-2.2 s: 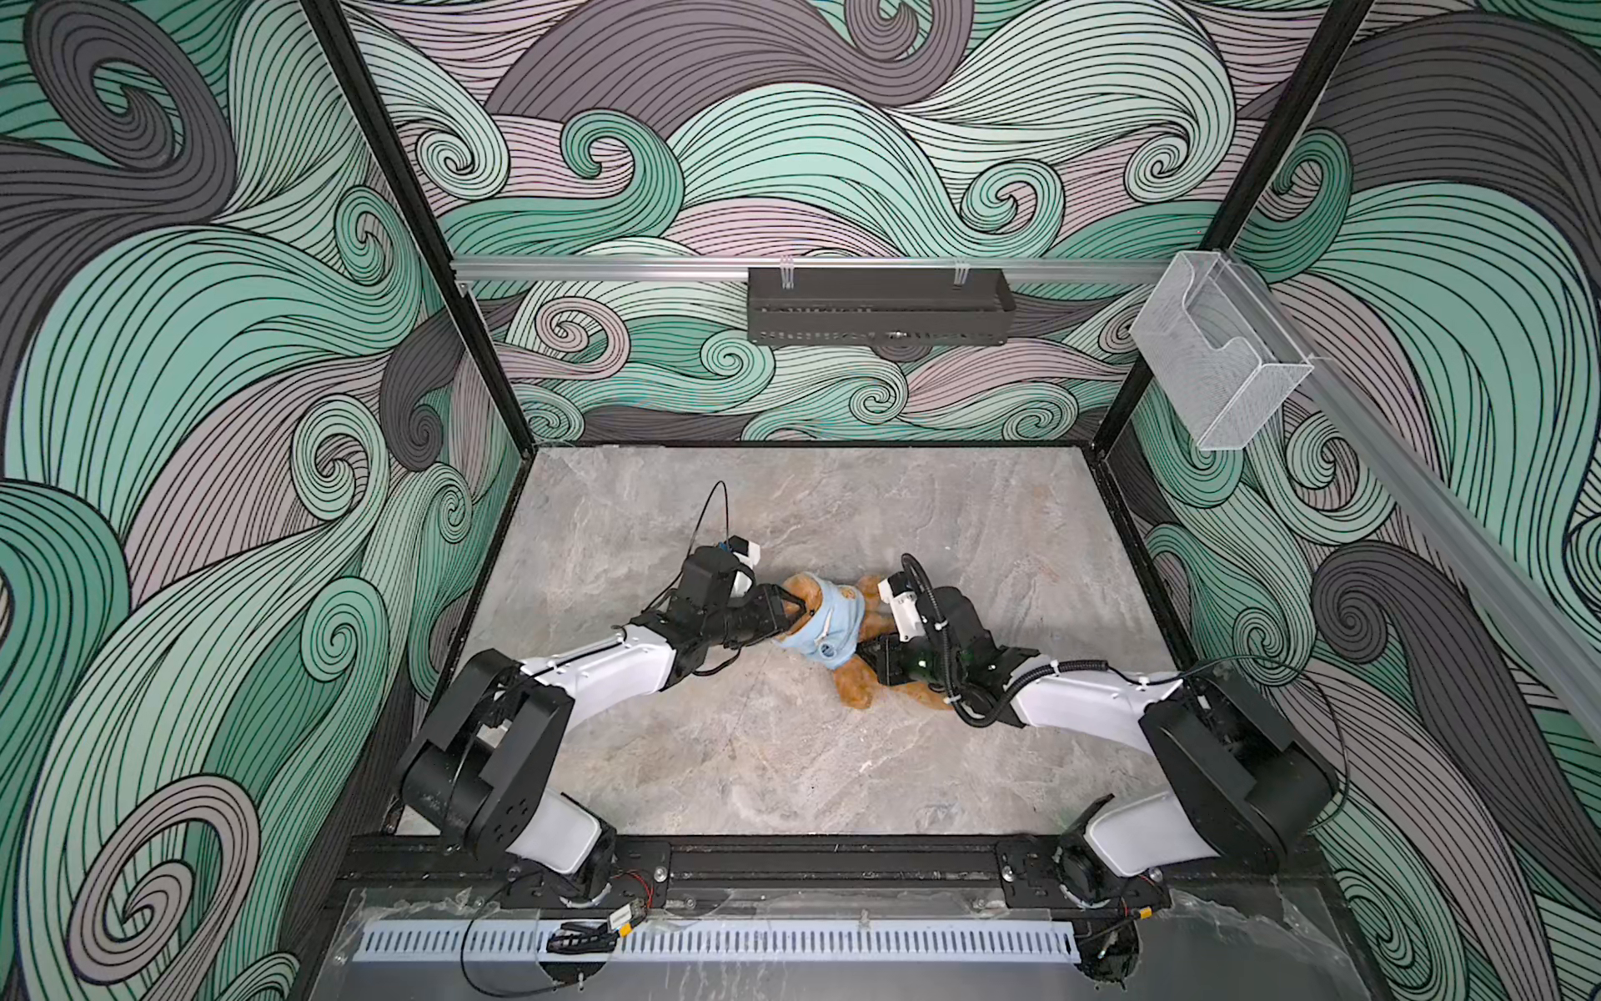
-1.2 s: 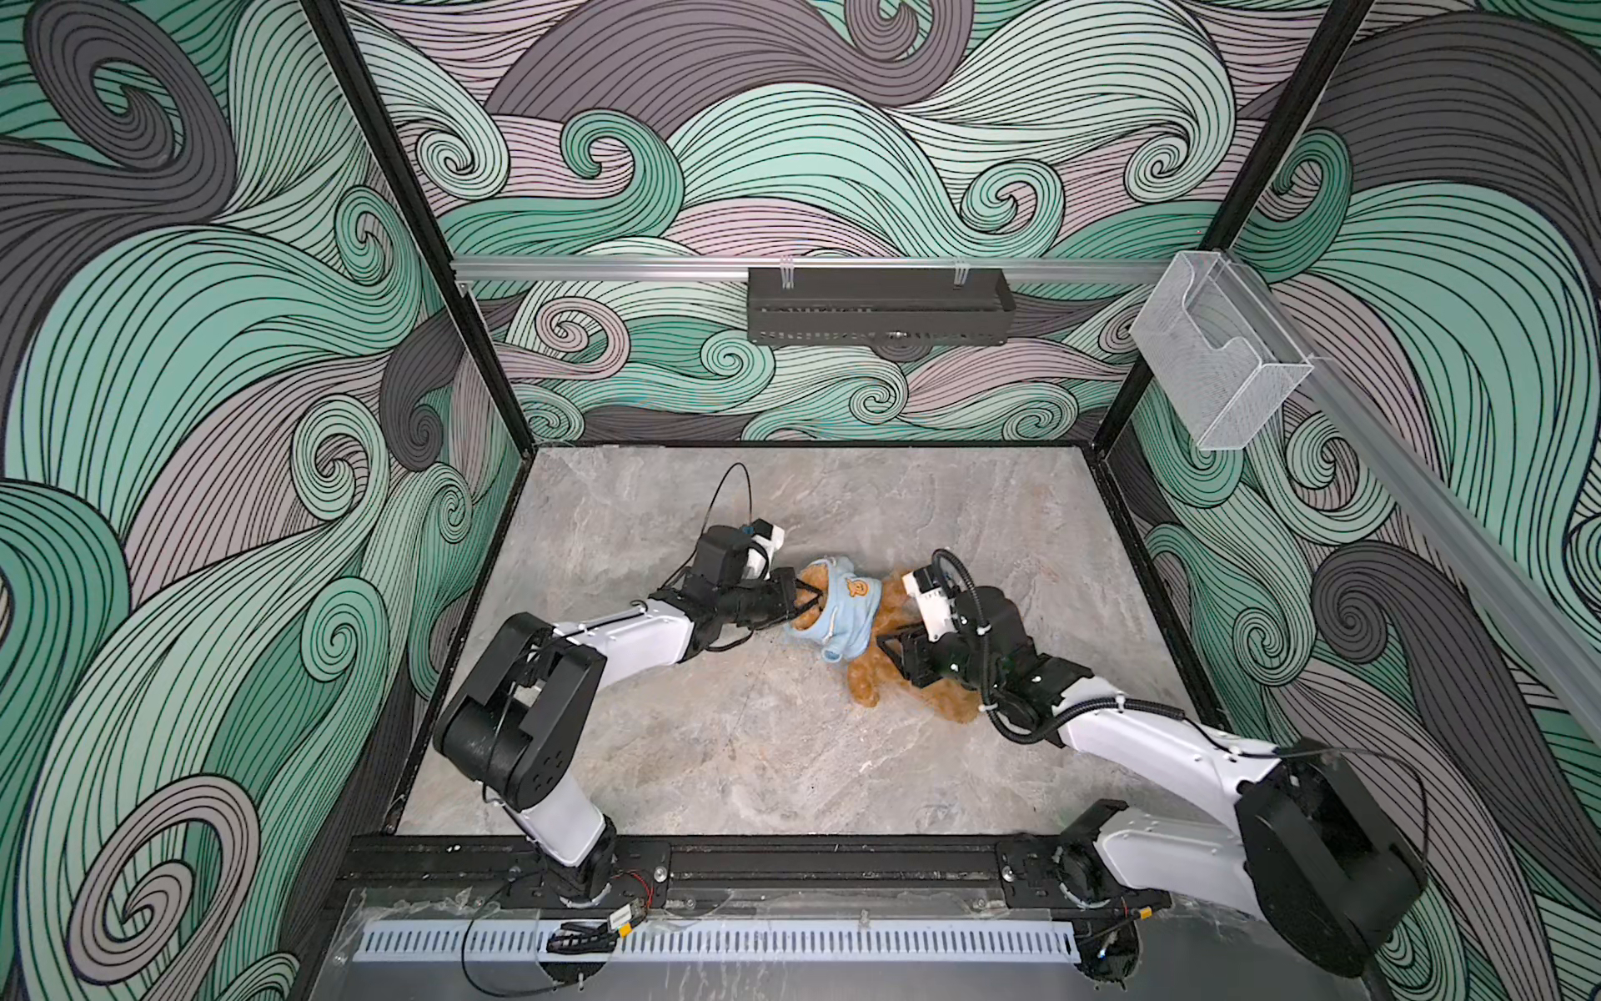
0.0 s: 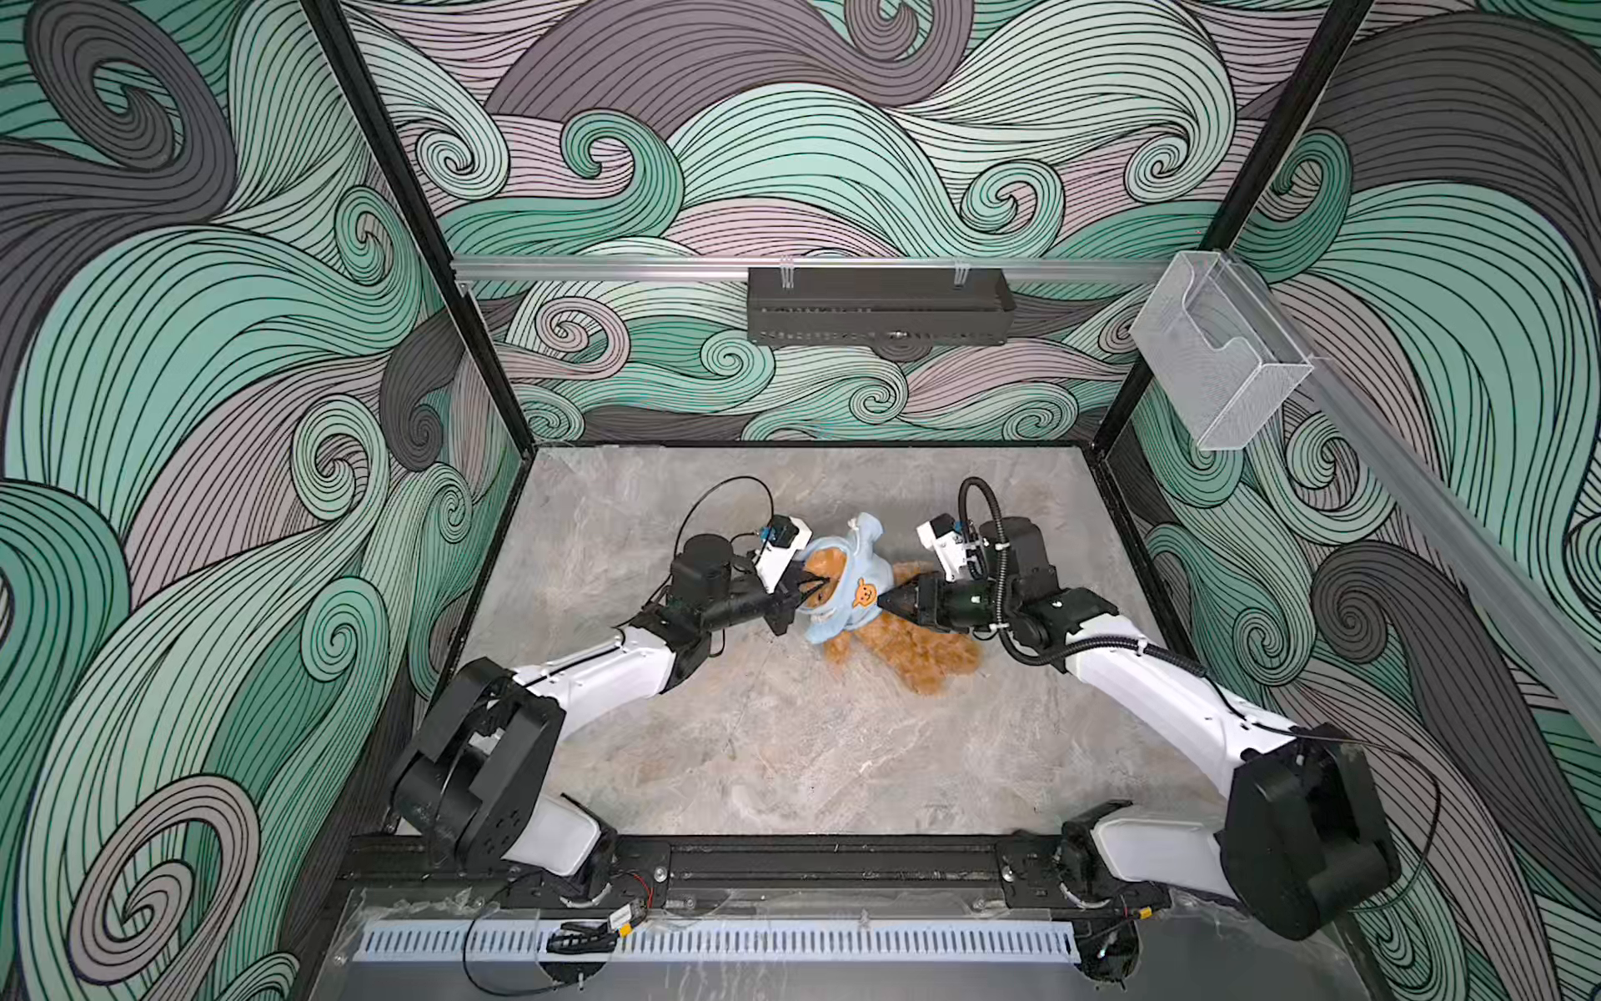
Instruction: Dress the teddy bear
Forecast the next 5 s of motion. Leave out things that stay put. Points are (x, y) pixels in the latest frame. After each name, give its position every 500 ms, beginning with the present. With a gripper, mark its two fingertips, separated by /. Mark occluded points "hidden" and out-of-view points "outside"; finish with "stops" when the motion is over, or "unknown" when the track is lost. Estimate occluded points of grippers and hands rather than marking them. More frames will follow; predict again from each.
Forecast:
brown teddy bear: (888, 623) (860, 599) (849, 587) (858, 588) (858, 600) (848, 613) (848, 608) (868, 613) (875, 625) (885, 634) (891, 636)
light blue teddy shirt: (850, 586) (828, 574) (821, 570) (833, 568) (825, 579) (814, 604) (828, 606) (836, 591) (845, 601) stops
robot's left gripper: (826, 574)/(827, 576) (801, 567)/(803, 568) (785, 559)/(786, 558) (808, 564)/(810, 564) (790, 565)/(791, 564) (768, 583)/(770, 582) (779, 589)/(781, 588) (801, 575)/(803, 575) (823, 589)/(824, 590) stops
robot's right gripper: (879, 601)/(887, 605) (855, 605)/(856, 605) (854, 655)/(855, 655) (856, 577)/(873, 579) (849, 579)/(850, 580) (846, 637)/(846, 637) (868, 618)/(869, 619) (887, 598)/(902, 598) (881, 652)/(888, 653) (900, 568)/(914, 564) (902, 578)/(908, 579)

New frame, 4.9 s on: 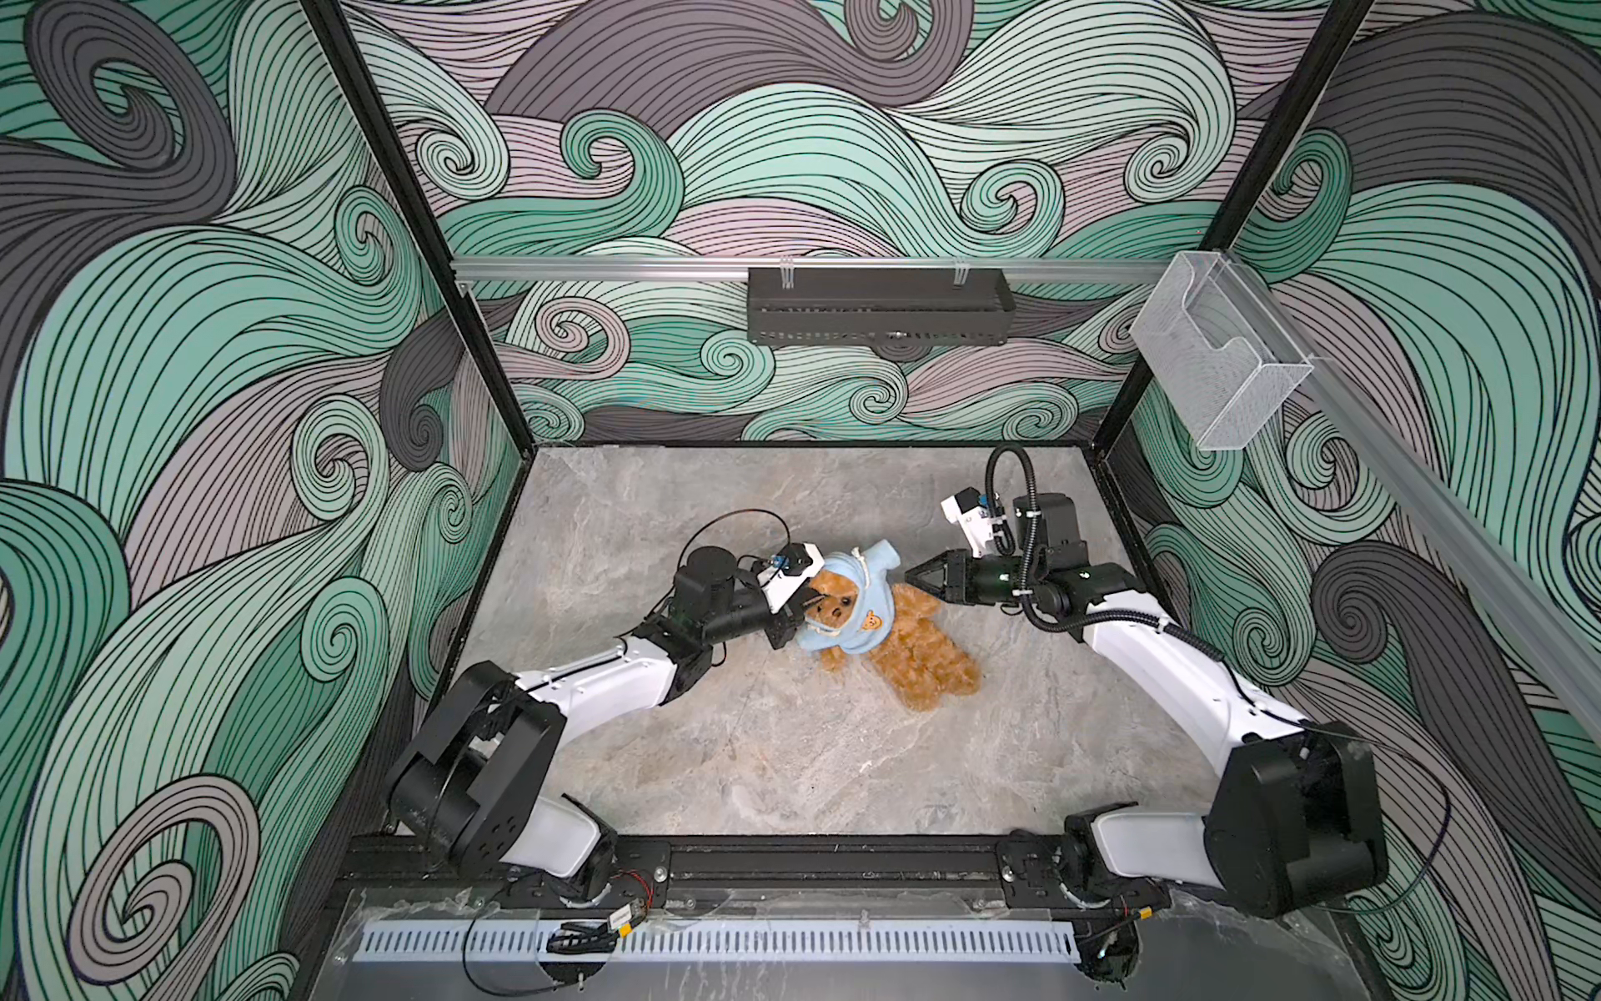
brown teddy bear: (891, 636) (889, 634) (888, 633) (883, 639) (869, 645) (863, 621) (865, 621) (861, 615) (845, 591) (814, 554) (815, 554)
light blue teddy shirt: (853, 601) (853, 602) (853, 603) (859, 605) (848, 614) (841, 585) (844, 584) (843, 584) (828, 577) (793, 555) (791, 561)
robot's left gripper: (829, 587)/(830, 589) (833, 586)/(835, 588) (833, 589)/(833, 591) (817, 588)/(818, 590) (796, 603)/(798, 605) (815, 565)/(816, 567) (823, 573)/(824, 576) (825, 578)/(825, 581) (788, 554)/(790, 555) (757, 538)/(759, 537) (741, 554)/(741, 552)
robot's right gripper: (907, 576)/(912, 577) (878, 584)/(887, 586) (880, 584)/(881, 584) (920, 594)/(920, 594) (908, 613)/(910, 613) (926, 556)/(950, 548) (840, 553)/(860, 537) (858, 548)/(862, 548) (894, 531)/(919, 528) (854, 598)/(870, 589) (833, 653)/(838, 644)

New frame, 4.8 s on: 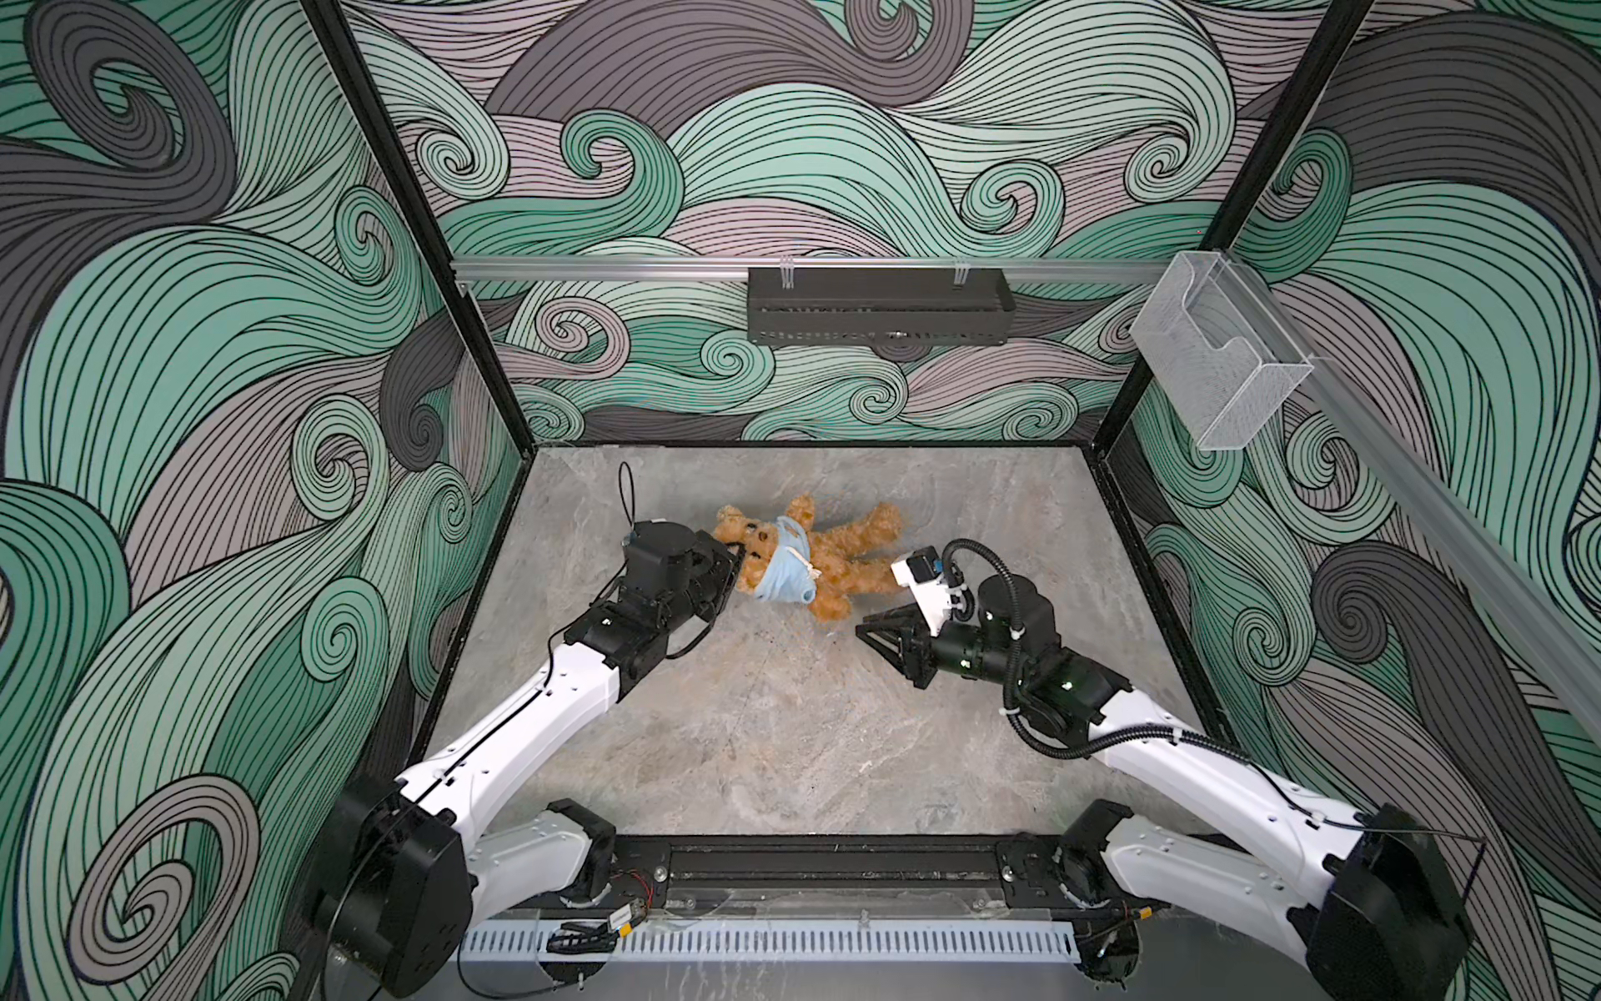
brown teddy bear: (805, 556) (828, 552) (851, 549) (861, 546) (864, 540) (869, 538) (874, 550) (865, 569) (848, 588) (853, 596) (856, 601)
light blue teddy shirt: (785, 561) (800, 561) (815, 561) (823, 561) (832, 559) (842, 561) (866, 580) (858, 595) (831, 606) (835, 613) (840, 618)
robot's left gripper: (741, 550)/(741, 548) (764, 553)/(764, 551) (776, 552)/(776, 550) (782, 554)/(782, 551) (794, 560)/(794, 557) (782, 562)/(783, 560) (782, 583)/(784, 582) (793, 581)/(795, 580) (787, 565)/(789, 564) (796, 572)/(798, 572) (798, 575)/(800, 575)
robot's right gripper: (856, 630)/(863, 623) (824, 647)/(828, 641) (844, 602)/(849, 597) (849, 593)/(857, 586) (857, 579)/(859, 578) (899, 574)/(900, 573) (932, 580)/(933, 580) (949, 588)/(949, 588) (909, 611)/(922, 607) (867, 581)/(876, 583) (847, 582)/(854, 584)

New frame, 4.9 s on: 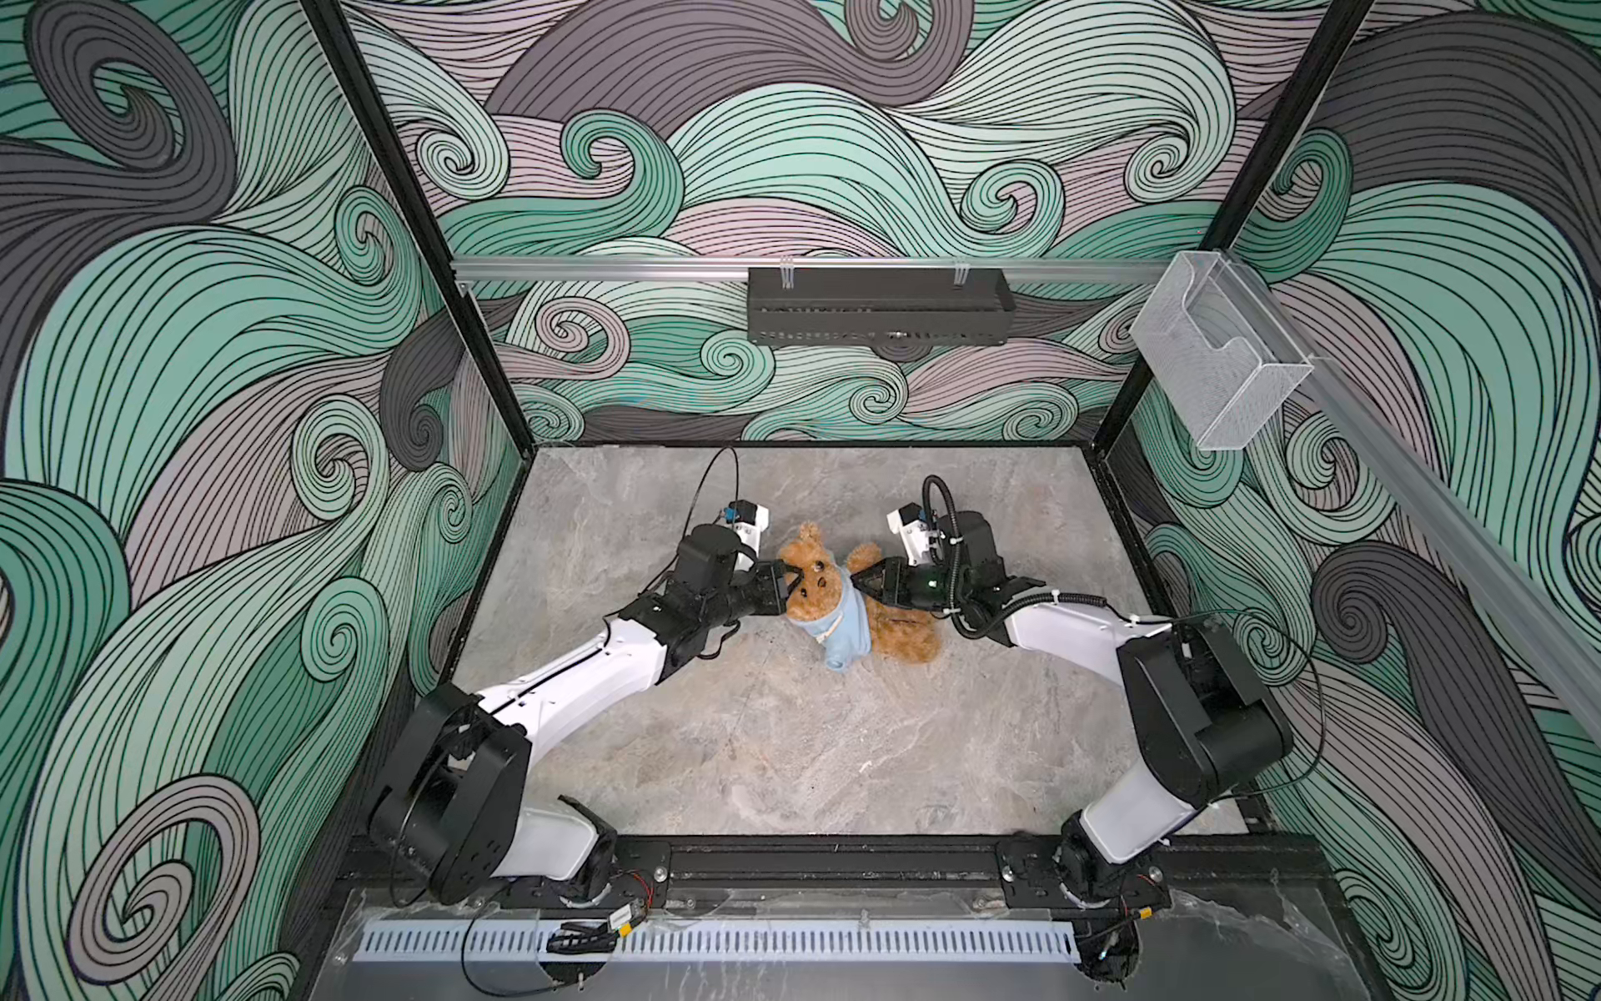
brown teddy bear: (856, 601) (857, 605) (856, 606) (845, 613) (870, 613) (861, 626) (854, 633) (860, 617) stops
light blue teddy shirt: (838, 618) (846, 617) (861, 611) (848, 618) (873, 616) (872, 623) (869, 624) (864, 605) stops
robot's left gripper: (798, 574)/(800, 574) (799, 575)/(801, 575) (791, 595)/(792, 596) (780, 600)/(781, 601) (803, 590)/(808, 592) (757, 598)/(808, 594) (787, 618)/(826, 613) (801, 603)/(805, 605) (808, 575)/(812, 578) stops
robot's right gripper: (851, 580)/(858, 582) (847, 584)/(847, 585) (906, 582)/(907, 582) (902, 586)/(909, 588) (890, 586)/(897, 587) (877, 659)/(879, 659) (880, 658)/(883, 658) (914, 555)/(932, 553) (894, 594)/(903, 597) (888, 592)/(893, 593) (927, 599)/(928, 600)

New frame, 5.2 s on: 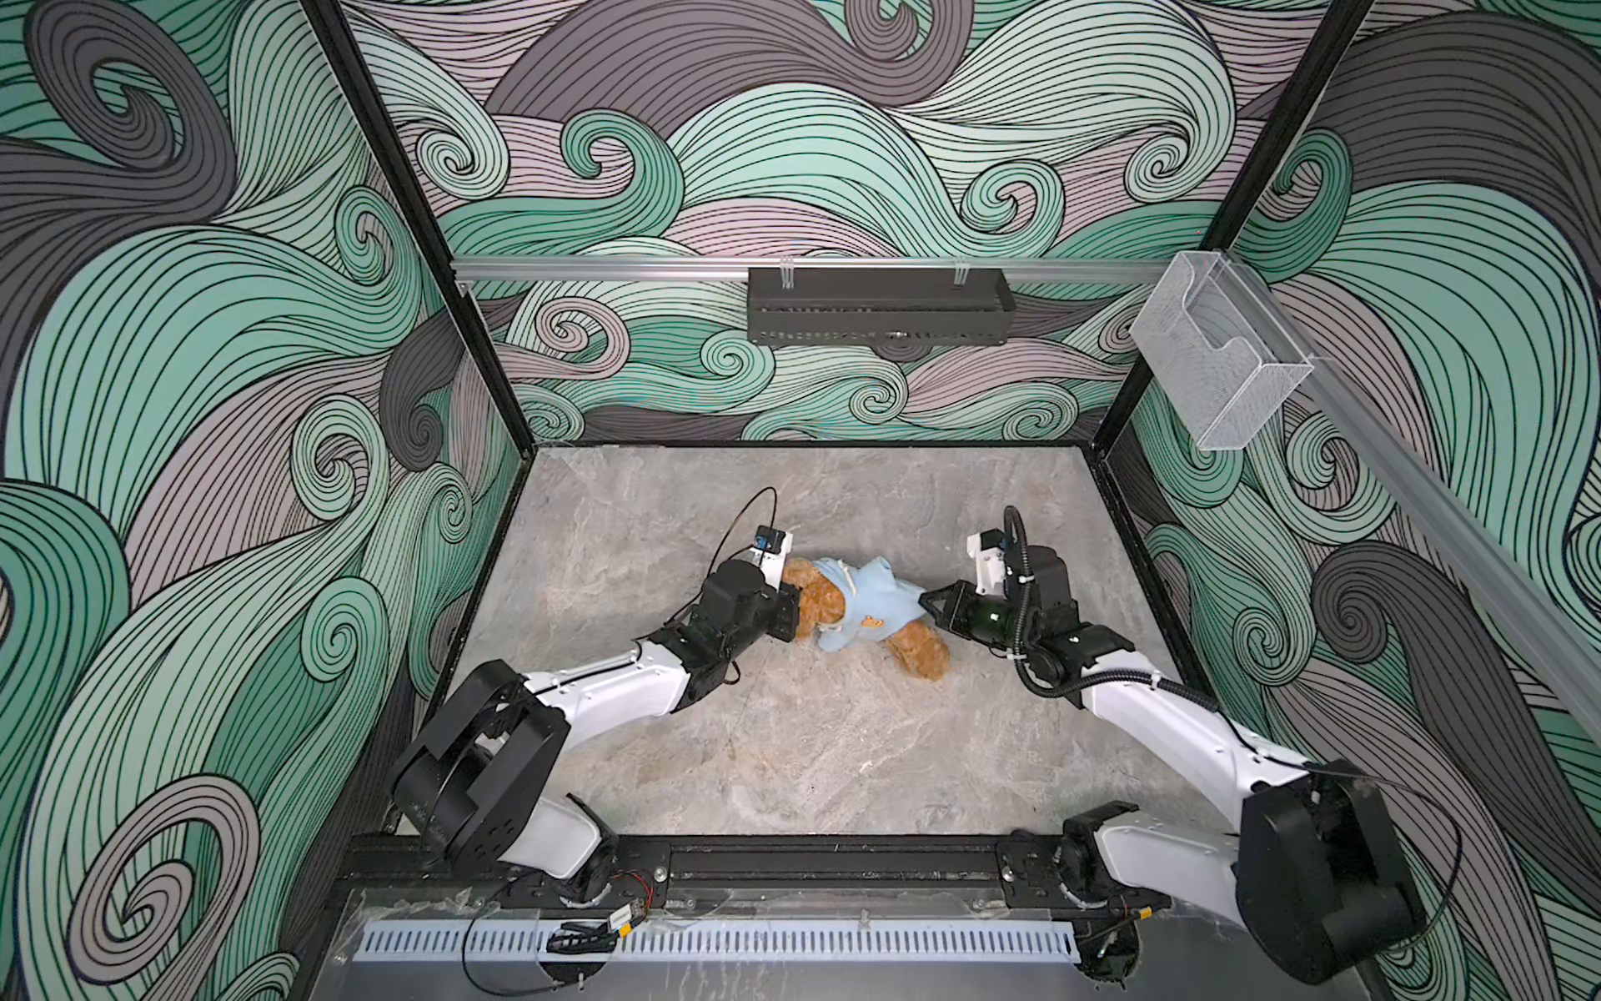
brown teddy bear: (861, 611) (844, 599) (841, 607) (828, 586) (828, 588) (832, 592) (836, 598) (836, 597) (836, 564) (836, 533) (835, 538)
light blue teddy shirt: (866, 603) (847, 589) (850, 601) (836, 591) (836, 591) (843, 591) (850, 591) (847, 585) (844, 557) (841, 531) (845, 538)
robot's left gripper: (791, 578)/(796, 580) (787, 566)/(792, 565) (783, 566)/(810, 559) (717, 512)/(771, 507) (739, 610)/(785, 608) (738, 538)/(787, 534) (760, 582)/(803, 573) (751, 597)/(794, 585) (796, 600)/(797, 599) (782, 564)/(783, 560) (782, 567)/(783, 564)
robot's right gripper: (924, 599)/(924, 599) (918, 563)/(935, 565) (908, 628)/(923, 631) (931, 636)/(950, 637) (881, 622)/(916, 608) (904, 611)/(932, 609) (903, 595)/(923, 595) (901, 596)/(921, 595) (911, 567)/(944, 561) (898, 593)/(914, 583) (884, 574)/(896, 564)

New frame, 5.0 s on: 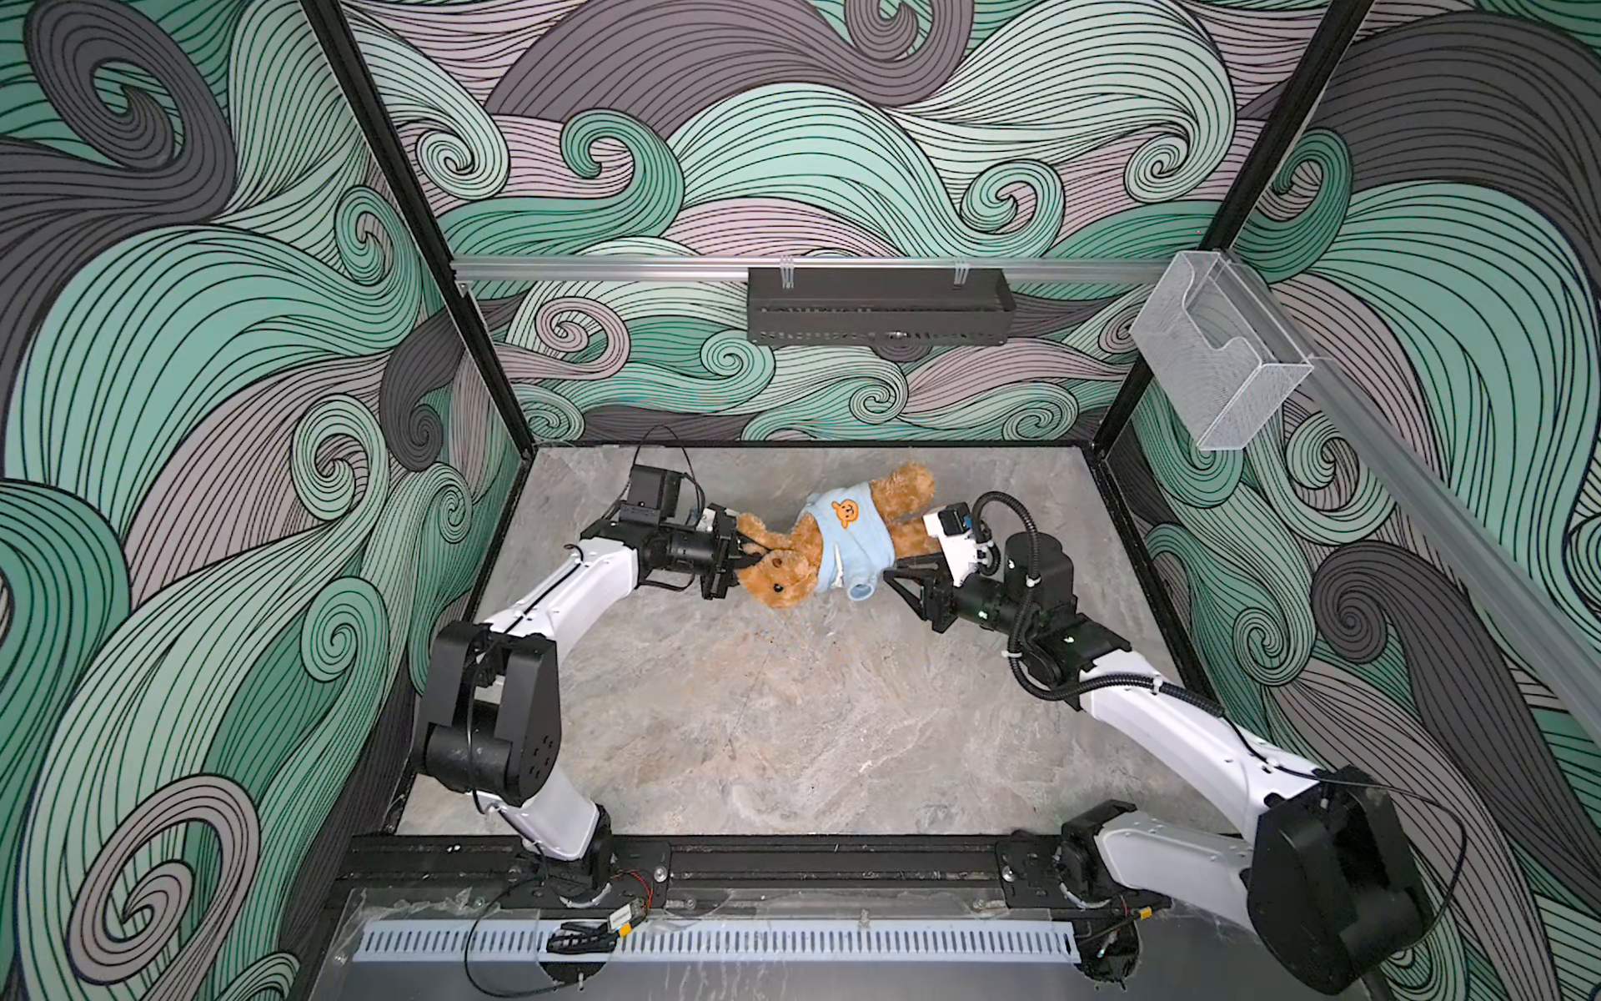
brown teddy bear: (836, 538) (833, 536) (842, 537) (844, 553) (840, 583) (836, 614) (841, 620) stops
light blue teddy shirt: (845, 538) (845, 533) (858, 535) (856, 552) (849, 586) (846, 621) stops
robot's left gripper: (782, 567)/(783, 563) (786, 567)/(787, 564) (786, 554)/(787, 550) (779, 556)/(781, 552) (787, 600)/(790, 599) (727, 556)/(773, 554) (820, 589)/(839, 589) (829, 592)/(846, 592) (837, 584)/(855, 583) (834, 600)/(848, 599) (846, 598)/(847, 598)
robot's right gripper: (884, 575)/(896, 565) (879, 558)/(884, 554) (913, 553)/(914, 553) (904, 570)/(918, 564) (884, 544)/(896, 542) (888, 617)/(898, 617) (889, 614)/(901, 614) (895, 617)/(913, 616) (896, 630)/(924, 629) (893, 648)/(917, 647) (908, 665)/(913, 665)

